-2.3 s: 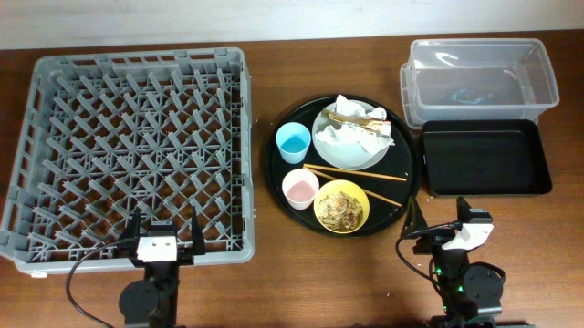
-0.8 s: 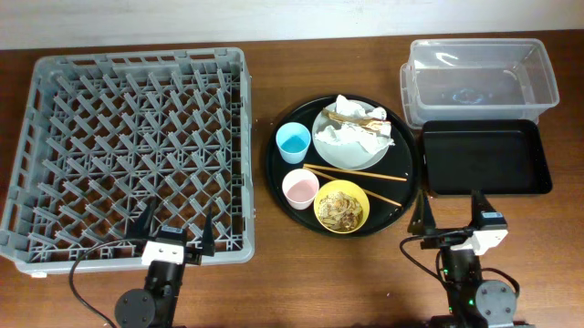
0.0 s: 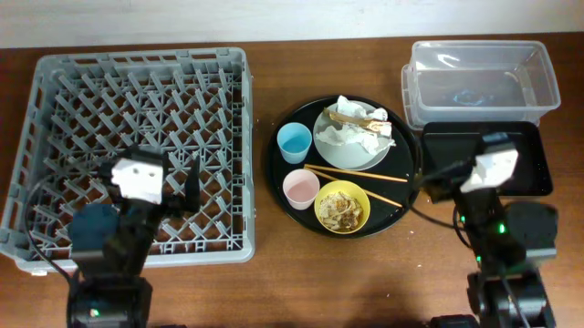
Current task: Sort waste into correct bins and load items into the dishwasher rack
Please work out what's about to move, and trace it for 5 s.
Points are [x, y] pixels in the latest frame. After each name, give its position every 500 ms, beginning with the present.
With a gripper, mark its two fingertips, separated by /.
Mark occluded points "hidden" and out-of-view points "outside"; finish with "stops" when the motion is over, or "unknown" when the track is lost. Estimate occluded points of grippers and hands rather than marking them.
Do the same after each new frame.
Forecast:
crumpled white napkin: [354, 128] [354, 128] [354, 128] [398, 110] [441, 93] [475, 80] [470, 84] [464, 88] stops
gold wrapper: [357, 120] [357, 120] [357, 120] [403, 101] [449, 83] [486, 67] hidden hidden [474, 87] stops
robot's left gripper: [139, 144]/[197, 156] [134, 86]/[192, 99] [147, 84]/[198, 93] stops
robot's right gripper: [418, 136]/[475, 124] [392, 108]/[440, 90] [355, 102]/[384, 78] [333, 141]/[355, 119] [354, 80]/[354, 80] [462, 56]/[489, 71] [414, 60]/[456, 73] [381, 88]/[422, 94] [385, 173]/[430, 173] [331, 161]/[360, 173] [317, 178]/[338, 188]

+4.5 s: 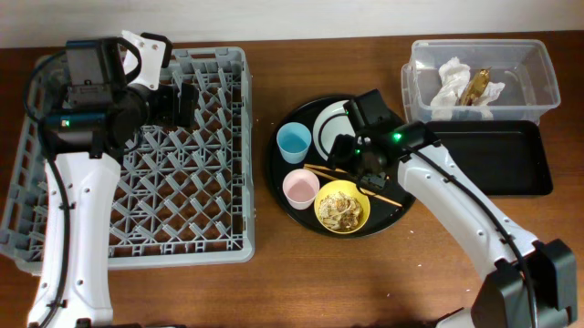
yellow bowl: [341, 207] [341, 207] [356, 208] [436, 157] [478, 124] [439, 147] [392, 178] [345, 209] stops
food scraps: [340, 210] [340, 210] [355, 212] [440, 171] [476, 163] [472, 169] stops
pink cup: [300, 189] [297, 190] [302, 193] [302, 192] [301, 191] [301, 191] [301, 191] [301, 191] [300, 190] [298, 179] [292, 133]
robot's left gripper: [146, 84]/[197, 93] [146, 84]/[197, 93] [146, 84]/[197, 93] [146, 84]/[197, 93] [146, 84]/[197, 93] [146, 84]/[197, 93] [146, 83]/[197, 93] [146, 84]/[197, 93] [146, 83]/[197, 93] [167, 93]/[213, 103] [274, 87]/[270, 115]
robot's right gripper: [331, 161]/[360, 173] [317, 178]/[338, 188] [328, 196]/[329, 196] [407, 138]/[407, 138] [480, 126]/[480, 126] [484, 123]/[484, 123] [420, 117]/[420, 117] [323, 215]/[340, 212] [314, 185]/[326, 184] [336, 142]/[337, 142] [305, 90]/[305, 89]

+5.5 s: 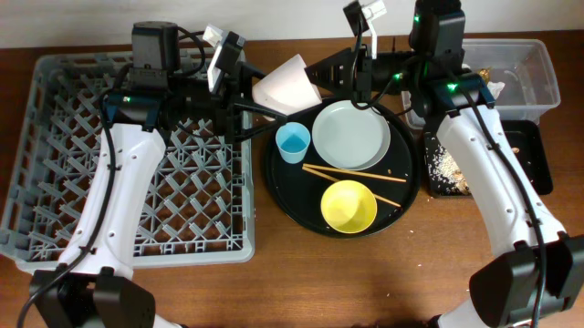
pink cup: [287, 87] [252, 78] [234, 158] [223, 207] [223, 208] [223, 208] [223, 208] [223, 208] [223, 208] [223, 208] hidden
blue cup: [293, 143] [293, 143] [293, 143] [293, 143] [299, 135] [320, 104] [297, 73] [278, 71] [228, 117] [212, 152] [221, 156]
robot's left gripper: [289, 91]/[286, 120] [254, 84]/[264, 94] [208, 198]/[238, 197] [201, 176]/[244, 170] [219, 125]/[261, 117] [270, 101]/[302, 98] [275, 84]/[286, 88] [277, 84]/[286, 87] [224, 117]/[250, 112] [204, 155]/[236, 151] [225, 110]/[270, 110]
robot's right gripper: [305, 73]/[305, 73] [324, 88]/[342, 92] [349, 152]/[394, 148] [343, 148]/[388, 144] [306, 139]/[306, 139] [345, 103]/[345, 103] [320, 63]/[320, 63] [288, 75]/[288, 75] [339, 80]/[353, 92] [348, 102]/[371, 115] [377, 116]/[410, 126]

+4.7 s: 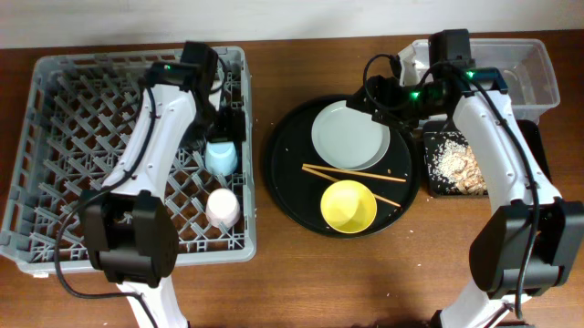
yellow bowl: [349, 207] [349, 207] [334, 196] [261, 143] [172, 72] [200, 87] [211, 97] [220, 106] [220, 106] hidden [220, 106]
pink cup: [223, 208] hidden hidden [223, 208] [223, 208] hidden hidden hidden hidden [232, 196] [232, 196]
grey plate: [351, 135] [351, 135] [351, 135] [352, 136] [352, 136] [352, 136] [352, 136] [353, 136] [335, 122] [297, 96] hidden
robot's left gripper: [197, 144]/[240, 138] [257, 105]/[302, 109] [313, 200]/[336, 206] [305, 162]/[305, 162] [159, 81]/[159, 81] [183, 91]/[183, 91] [230, 98]/[261, 104] [308, 136]/[331, 138] [325, 139]/[325, 139] [219, 76]/[219, 76] [110, 72]/[110, 72]
robot's right gripper: [348, 103]/[372, 116] [390, 128]/[421, 138] [387, 122]/[422, 134] [385, 121]/[423, 134] [386, 119]/[425, 131] stops

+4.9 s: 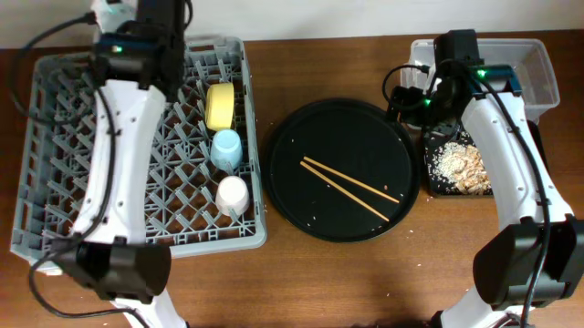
grey plate: hidden [160, 62] [167, 67] [172, 90] [177, 113] [178, 117] stops
wooden chopstick: [351, 179] [351, 179] [351, 179] [351, 179] [351, 179] [351, 179] [351, 179] [354, 176] hidden [184, 109] hidden
wooden chopstick: [345, 191] [345, 191] [345, 191] [345, 191] [345, 191] [345, 191] [345, 191] [348, 193] [356, 208] stops
robot's left gripper: [101, 73]/[101, 73] [135, 85]/[135, 85] [148, 77]/[148, 77] [161, 101]/[183, 103] [166, 83]/[209, 79] [322, 156]/[348, 159] [337, 149]/[355, 177] [347, 169]/[347, 169] [320, 123]/[320, 123] [177, 101]/[177, 101] [196, 100]/[214, 98]
robot's right gripper: [387, 116]/[429, 128] [387, 116]/[429, 128] [387, 116]/[429, 128] [387, 116]/[429, 128] [387, 116]/[429, 128] [423, 115]/[463, 135] stops

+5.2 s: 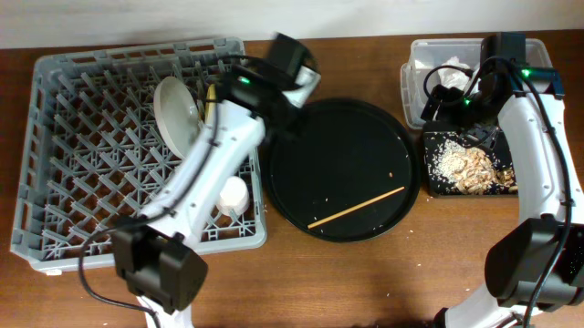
wooden chopstick: [356, 208] [356, 208] [352, 201] [313, 162] [191, 106] hidden hidden hidden hidden hidden hidden
robot's left gripper: [277, 114]/[297, 123] [353, 197]/[363, 215] [360, 204]/[360, 205] [327, 152]/[327, 152] [185, 81]/[185, 81] [182, 85]/[205, 84] [195, 70]/[247, 73] [195, 70]/[247, 73] [195, 70]/[248, 73] [195, 70]/[248, 73] outside
robot's right gripper: [423, 116]/[463, 136] [423, 113]/[463, 133] [423, 115]/[463, 135] [423, 116]/[463, 136] [423, 116]/[463, 135] [423, 116]/[463, 136] [455, 114]/[507, 128] [455, 121]/[509, 134] [429, 184]/[476, 187] [410, 198]/[455, 198] [410, 198]/[456, 198]

